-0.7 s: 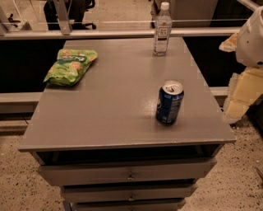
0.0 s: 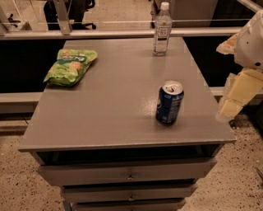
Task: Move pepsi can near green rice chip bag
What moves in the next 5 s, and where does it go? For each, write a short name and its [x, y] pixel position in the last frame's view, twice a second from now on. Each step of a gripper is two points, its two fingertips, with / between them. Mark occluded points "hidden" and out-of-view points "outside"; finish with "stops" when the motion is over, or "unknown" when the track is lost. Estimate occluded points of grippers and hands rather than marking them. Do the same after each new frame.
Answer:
blue Pepsi can: [169, 103] [169, 103] [169, 103] [169, 103] [168, 103] [168, 102] [170, 96] [169, 89] [159, 85] [135, 75] [115, 66]
robot gripper: [219, 117]/[217, 49] [198, 119]/[201, 59] [176, 120]/[184, 68] [168, 118]/[177, 75] [159, 116]/[170, 83] [154, 112]/[166, 88] [157, 103]/[169, 81] [156, 94]/[167, 73] [146, 89]/[157, 70] [122, 79]/[134, 61] [103, 69]/[113, 53]

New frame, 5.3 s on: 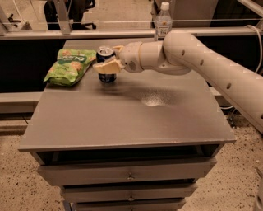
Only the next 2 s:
blue Pepsi can: [106, 64] [97, 65] [89, 65] [88, 65] [87, 64]
robot gripper: [94, 67]/[104, 52] [84, 67]/[95, 53] [75, 66]/[87, 52] [76, 68]/[91, 48] [88, 76]/[111, 39]

